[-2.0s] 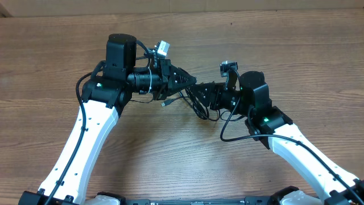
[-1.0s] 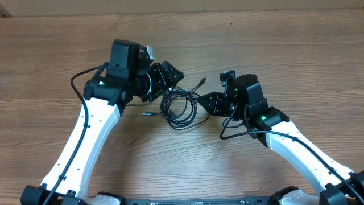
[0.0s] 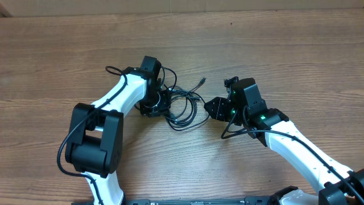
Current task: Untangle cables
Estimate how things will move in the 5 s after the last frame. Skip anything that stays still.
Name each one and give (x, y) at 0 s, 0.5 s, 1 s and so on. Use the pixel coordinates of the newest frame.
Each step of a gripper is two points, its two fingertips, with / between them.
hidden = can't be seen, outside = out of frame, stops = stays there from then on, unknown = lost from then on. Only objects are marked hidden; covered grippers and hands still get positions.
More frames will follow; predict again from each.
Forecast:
tangled black cables: (180, 108) (180, 108) (181, 106) (183, 108) (193, 114) (195, 116) (196, 117) (197, 118) (197, 118) (197, 117) (200, 119)
robot's left gripper: (161, 115)/(168, 113) (162, 115)/(169, 115) (161, 110)/(171, 110) (162, 109)/(163, 109) (179, 110)/(179, 110) (183, 109)/(183, 109) (183, 111)/(183, 111) (184, 111)/(184, 111) (185, 111)/(185, 111) (186, 112)/(186, 112) (185, 116)/(185, 116)
robot's right gripper: (207, 107)/(213, 108) (207, 107)/(214, 108) (206, 107)/(214, 108) (206, 107)/(214, 108) (205, 106)/(214, 108) (198, 109)/(207, 112) (189, 103)/(195, 105) (187, 107)/(192, 110) (189, 106)/(194, 108) (192, 104)/(195, 106) (196, 99)/(196, 99)

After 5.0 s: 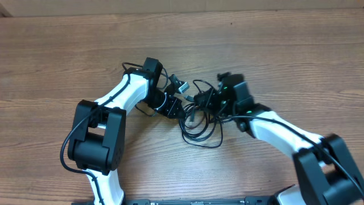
tangled black cables: (200, 119) (198, 121) (192, 118) (183, 101) (173, 112) (173, 112) (176, 113) stops
robot's left gripper: (185, 116)/(185, 116) (183, 120)/(183, 120) (183, 109)/(183, 109) (166, 87)/(166, 87) (161, 92)/(161, 92) (177, 110)/(177, 110) (174, 112)/(180, 115) (169, 98)/(180, 101) (177, 89)/(190, 92) (188, 95)/(200, 97) (167, 99)/(175, 101)
robot's right gripper: (196, 99)/(196, 99) (201, 86)/(201, 86) (218, 69)/(218, 69) (218, 70)/(218, 70) (220, 82)/(221, 83) (227, 85)/(242, 96) stops

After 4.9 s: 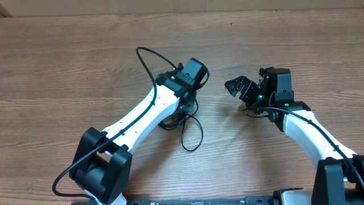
tangled black cables: (178, 114) (178, 114) (176, 114) (173, 114) (171, 114) (166, 113) (167, 114) (172, 117) (180, 116) (173, 121) (173, 121)
robot's left gripper: (170, 99)/(179, 101) (180, 101)/(194, 105) (177, 108)/(185, 110) (171, 109)/(176, 110) (172, 110)/(173, 110) (165, 109)/(166, 109) (166, 110)/(166, 110) (171, 113)/(171, 113) (175, 112)/(175, 112) stops
robot's right gripper: (227, 85)/(244, 98) (227, 85)/(244, 98) (227, 85)/(244, 98) (227, 85)/(244, 98) (227, 85)/(244, 98) (227, 85)/(244, 98) (227, 85)/(244, 98) (227, 84)/(243, 98) (223, 88)/(224, 90) (199, 102)/(201, 104) (188, 102)/(192, 105)

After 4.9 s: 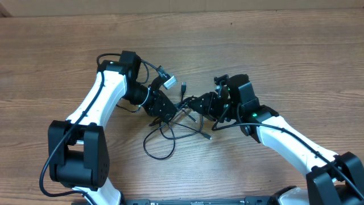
tangled black cables: (173, 121) (173, 120) (174, 119) (174, 119) (174, 119) (173, 119) (173, 119) (174, 119) (179, 118) (185, 114) (182, 107)
robot's left gripper: (176, 110)/(176, 111) (176, 107)/(177, 107) (176, 106)/(177, 106) (176, 106)/(176, 106) (176, 106)/(176, 106) (176, 106)/(176, 106) (176, 106)/(176, 106) (174, 107)/(174, 107) (177, 113)/(189, 125) (173, 110)/(184, 115) (161, 113)/(161, 113)
robot's right gripper: (190, 105)/(193, 107) (189, 100)/(193, 102) (186, 97)/(190, 99) (185, 99)/(188, 101) (187, 101)/(190, 103) (186, 102)/(188, 104) (184, 100)/(188, 102) (191, 97)/(191, 97) (220, 94)/(220, 94) (246, 99)/(246, 99) (264, 104)/(264, 104)

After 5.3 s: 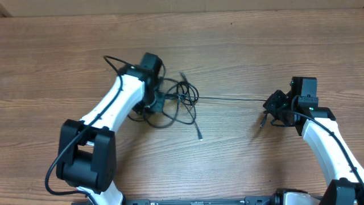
tangled black cables: (179, 103) (179, 92) (181, 93) (187, 98) (187, 98) (189, 99) (189, 102) (185, 107) (183, 109) (183, 110) (181, 111)
robot's left gripper: (152, 110)/(152, 110) (119, 82)/(119, 82) (104, 81)/(112, 77) (157, 85)/(175, 81) (169, 78)/(184, 76) (178, 76)/(178, 76) (186, 76)/(186, 76) (183, 83)/(183, 83) (186, 86)/(186, 86) (192, 87)/(193, 87) (177, 93)/(190, 84)
robot's right gripper: (269, 104)/(269, 104) (279, 105)/(279, 105) (277, 106)/(277, 106) (267, 104)/(281, 116) (255, 104)/(269, 115) (246, 103)/(260, 111) (222, 99)/(230, 102) (204, 102)/(212, 104) (186, 109)/(193, 109) (187, 105)/(190, 104) (188, 106)/(188, 106)

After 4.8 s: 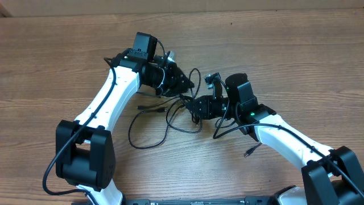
tangled black cables: (181, 111) (181, 112) (181, 112) (178, 112) (171, 106) (168, 100) (170, 95) (174, 92) (181, 89) (182, 87) (179, 90)
robot's left gripper: (188, 89)/(192, 85) (173, 92)/(185, 84) (184, 102)/(190, 99) (170, 101)/(170, 101) (151, 106)/(153, 105) (143, 107)/(149, 105) (139, 109)/(147, 107) (132, 113)/(146, 110) (131, 114)/(145, 110) (122, 116)/(137, 110) (112, 119)/(131, 109)
robot's right gripper: (188, 106)/(188, 106) (191, 106)/(191, 106) (193, 107)/(193, 107) (193, 105)/(193, 105) (195, 84)/(195, 84) (200, 62)/(200, 62) (209, 37)/(209, 37) (236, 13)/(236, 13) outside outside outside

